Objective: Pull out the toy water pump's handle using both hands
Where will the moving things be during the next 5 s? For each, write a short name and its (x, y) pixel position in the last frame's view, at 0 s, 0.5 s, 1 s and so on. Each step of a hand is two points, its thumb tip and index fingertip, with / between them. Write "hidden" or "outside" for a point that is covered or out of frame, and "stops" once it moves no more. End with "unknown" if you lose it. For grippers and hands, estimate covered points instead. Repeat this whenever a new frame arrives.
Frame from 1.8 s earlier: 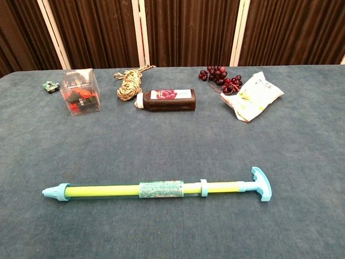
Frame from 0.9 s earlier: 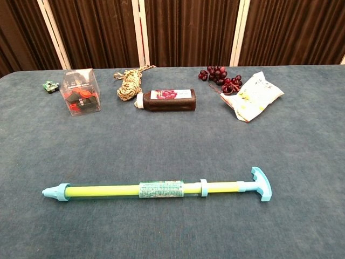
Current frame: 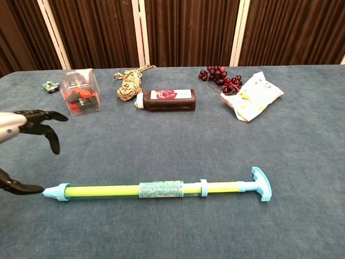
blue and yellow toy water pump: (157, 189) (157, 189) (157, 189) (150, 177) (151, 167) (167, 148) (188, 123) (203, 115) (216, 118) (224, 119) (227, 121)
left robot hand: (44, 189)/(57, 154) (84, 199)/(88, 169) (93, 203)/(95, 179) (97, 200)/(90, 181) (105, 190)/(92, 173) (121, 162)/(109, 143) (140, 131)/(129, 112) (152, 124)/(141, 104) (163, 125)/(151, 106) (171, 127)/(159, 107) (175, 127)/(161, 107)
right robot hand: outside outside outside outside outside outside outside outside (319, 125)/(320, 108) (310, 126)/(312, 112) (307, 130)/(310, 120)

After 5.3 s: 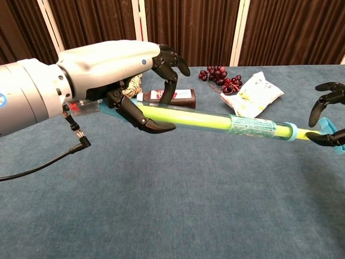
blue and yellow toy water pump: (229, 123) (229, 119) (230, 115) (231, 111) (236, 106) (240, 105) (246, 104) (250, 96) (248, 89) (249, 96) (243, 101)
left robot hand: (176, 127)/(162, 107) (178, 122)/(165, 103) (181, 115)/(166, 97) (182, 109)/(167, 91) (187, 101)/(171, 84) (192, 98)/(175, 81) (196, 95)/(179, 79) (190, 87)/(174, 70) (164, 82)/(149, 67) (131, 98)/(119, 84) (106, 115)/(95, 101)
right robot hand: (306, 134)/(311, 126) (307, 132)/(310, 121) (310, 132)/(314, 122) (313, 130)/(317, 119) (318, 129)/(318, 113) (319, 132)/(315, 118) (320, 133)/(322, 125) (329, 129)/(335, 122) (342, 124)/(344, 112) outside outside

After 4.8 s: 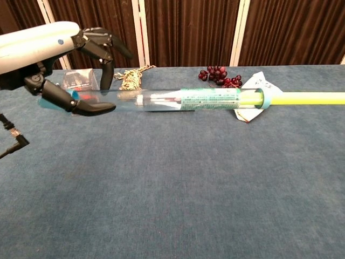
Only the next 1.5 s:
blue and yellow toy water pump: (248, 99) (240, 105) (249, 120) (259, 174)
left robot hand: (116, 106)/(104, 93) (95, 124)/(85, 110) (86, 131)/(85, 106) (74, 151)/(102, 80)

